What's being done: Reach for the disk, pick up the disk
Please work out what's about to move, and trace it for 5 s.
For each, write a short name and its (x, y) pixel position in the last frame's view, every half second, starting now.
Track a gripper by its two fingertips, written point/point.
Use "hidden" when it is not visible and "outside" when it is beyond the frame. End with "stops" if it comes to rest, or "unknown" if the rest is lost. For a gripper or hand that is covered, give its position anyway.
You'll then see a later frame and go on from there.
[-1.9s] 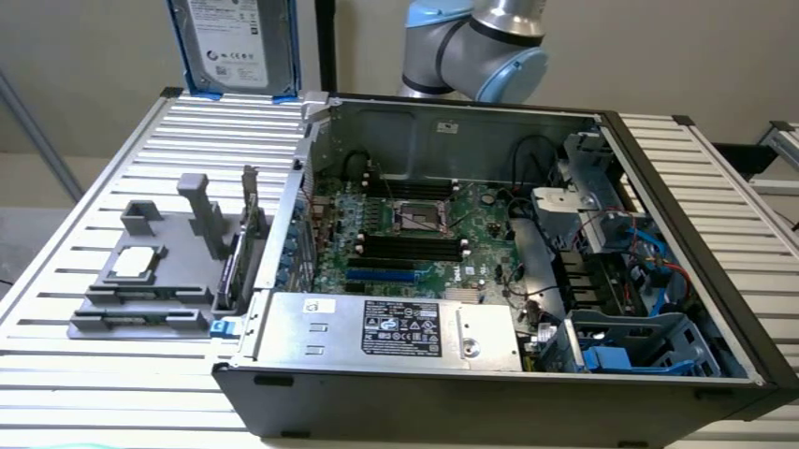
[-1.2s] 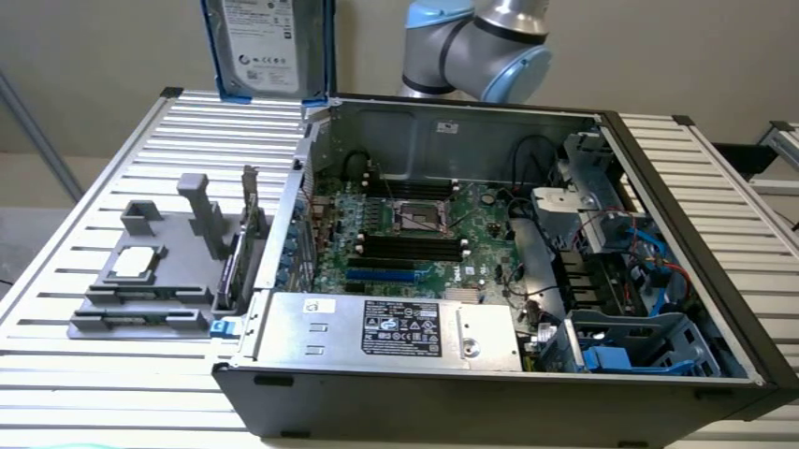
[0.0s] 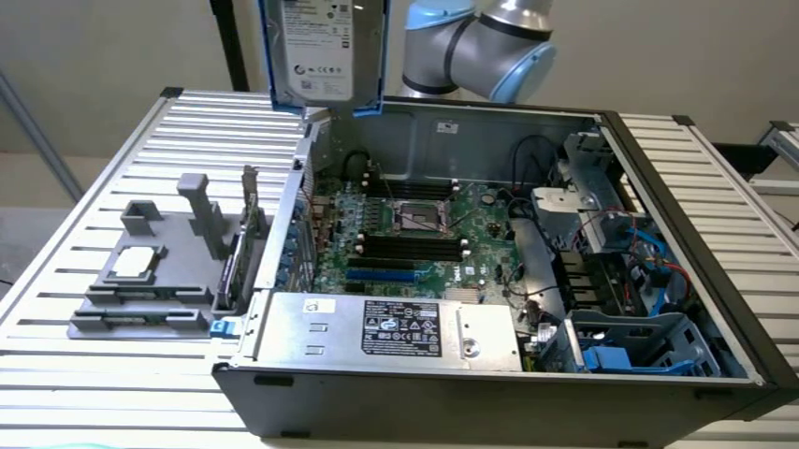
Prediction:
hard disk in blue caddy: (325, 39) (350, 42) (374, 46) (398, 50) (416, 56) (433, 63) (451, 69) (469, 76) (486, 85) (503, 94) (520, 104)
black robot gripper: outside (321, 5)/(323, 0) (337, 8)/(339, 1) (363, 12)/(365, 4) (382, 21)/(383, 12) (400, 30)/(401, 20) (419, 39)/(419, 28) (437, 48)/(437, 35) (455, 58)/(454, 45) (472, 70)/(471, 56) (489, 81)/(487, 67)

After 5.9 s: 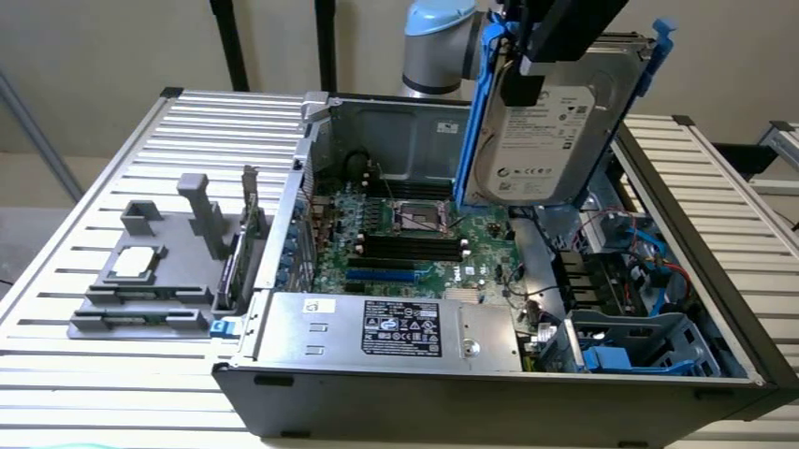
hard disk in blue caddy: (551, 122) (571, 133) (592, 145) (617, 157) (642, 170) (669, 183) (695, 194) (723, 206) (731, 208) (736, 210) (739, 210)
black robot gripper: (519, 102)/(517, 87) (540, 115)/(537, 100) (561, 128)/(558, 113) (586, 142)/(582, 127) (612, 157)/(607, 142) (642, 171)/(637, 155) (673, 185)/(667, 168) (705, 197)/(698, 181) (714, 201)/(707, 184) (720, 202)/(712, 186) (723, 202)/(715, 186)

